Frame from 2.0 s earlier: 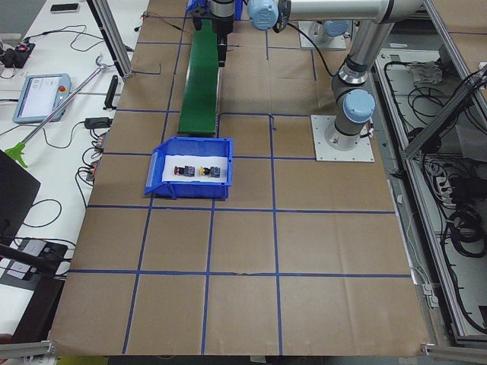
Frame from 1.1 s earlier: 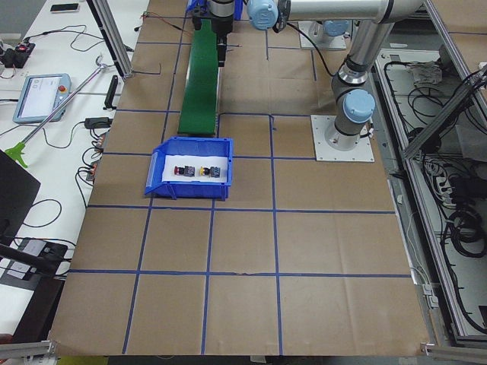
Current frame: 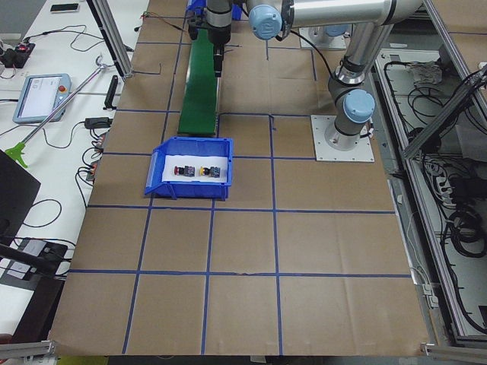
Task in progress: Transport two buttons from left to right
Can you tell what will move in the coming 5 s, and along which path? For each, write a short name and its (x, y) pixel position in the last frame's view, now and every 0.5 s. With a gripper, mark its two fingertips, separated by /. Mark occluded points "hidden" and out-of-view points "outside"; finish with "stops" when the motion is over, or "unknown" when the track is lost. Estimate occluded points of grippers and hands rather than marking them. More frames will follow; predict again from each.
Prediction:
yellow push button: (210, 172) (210, 172) (210, 172) (210, 172) (210, 172) (209, 172) (208, 171) (207, 171) (203, 158) (197, 137) (191, 116)
robot's left gripper: (218, 77)/(219, 61) (217, 113)/(217, 95) (211, 142)/(212, 122) (201, 160)/(204, 140) (202, 173)/(206, 154) (211, 178)/(213, 160) (212, 179)/(214, 162) (211, 176)/(211, 166) (204, 171)/(205, 163) (200, 155)/(201, 146) (194, 125)/(193, 117)

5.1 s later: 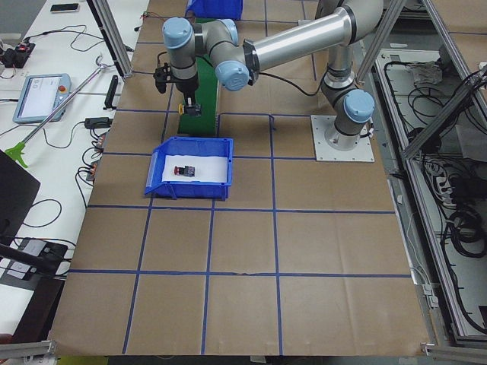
yellow push button: (189, 109) (192, 108) (194, 106) (196, 104) (197, 102) (198, 98) hidden hidden hidden hidden (200, 79)
robot's left gripper: (194, 114)/(193, 106) (198, 94)/(197, 88) (198, 105)/(197, 98) (199, 110)/(198, 101) (195, 101)/(193, 85) (193, 85)/(192, 69) (186, 104)/(186, 87) (185, 139)/(188, 120) (184, 160)/(187, 140) (182, 173)/(185, 153) (185, 180)/(188, 162)

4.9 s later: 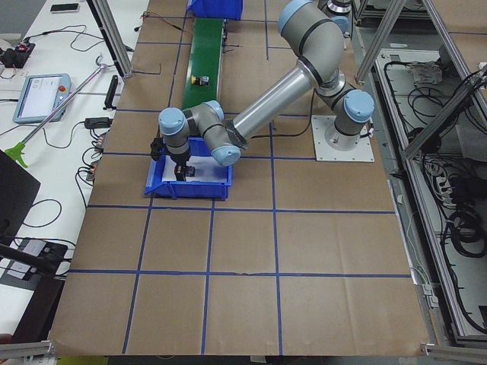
red push button: (184, 171) (184, 172) (184, 167) (188, 150) (190, 133) (191, 114) (193, 91) (196, 101) (198, 109) (199, 110) (199, 106)
robot's left gripper: (184, 179)/(187, 160) (185, 180)/(188, 163) (184, 174)/(185, 166) (187, 161)/(188, 153) (193, 141)/(194, 132) (191, 120)/(193, 112) (195, 97)/(196, 90) (198, 105)/(199, 98) (200, 114)/(202, 108) (199, 114)/(201, 105) (193, 103)/(197, 87)
robot's right gripper: outside outside outside outside outside outside outside (234, 1)/outside (234, 1)/outside (234, 1)/outside (229, 2)/outside

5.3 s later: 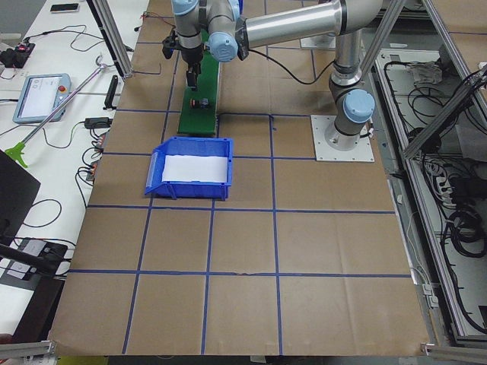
red push button: (199, 103) (200, 99) (200, 96) (201, 92) (201, 88) (202, 84) (202, 81) (203, 78) (203, 75) (203, 72) (203, 69)
robot's left gripper: (195, 91)/(199, 75) (217, 74)/(220, 58) (229, 72)/(232, 56) stops
robot's right gripper: (220, 7)/outside (204, 22)/(204, 11) (200, 31)/(200, 21) (203, 40)/(203, 30) (203, 39)/(203, 34) (201, 17)/(201, 13) outside outside outside outside (227, 2)/outside

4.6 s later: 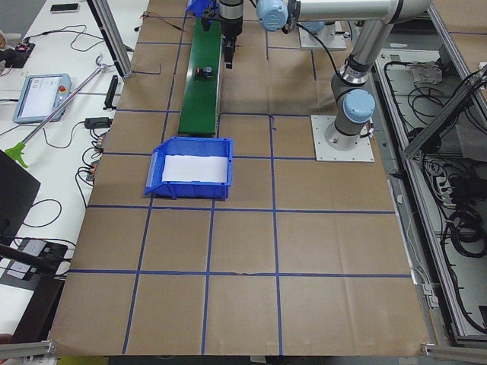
red push button: (203, 71) (203, 69) (204, 66) (204, 63) (205, 60) (205, 57) (206, 54) (206, 51) (206, 49) (206, 46) (207, 43)
robot's right gripper: outside (227, 2)/outside (227, 4)/outside outside outside outside outside (212, 1)/outside (213, 3)/outside (213, 5)/outside (210, 10)/(213, 1)

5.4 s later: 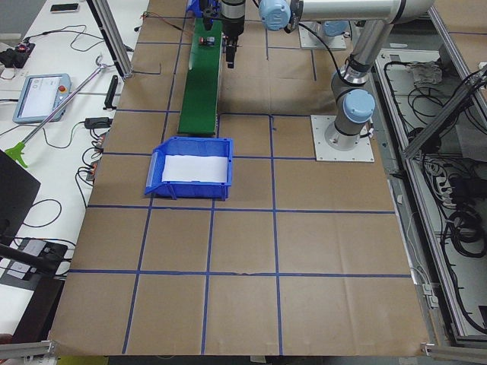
robot's right gripper: (205, 16)/(208, 7) (205, 26)/(208, 17) (207, 35)/(209, 26) (209, 38)/(210, 31) (208, 28)/(209, 23) (204, 1)/outside outside outside outside outside (213, 2)/outside

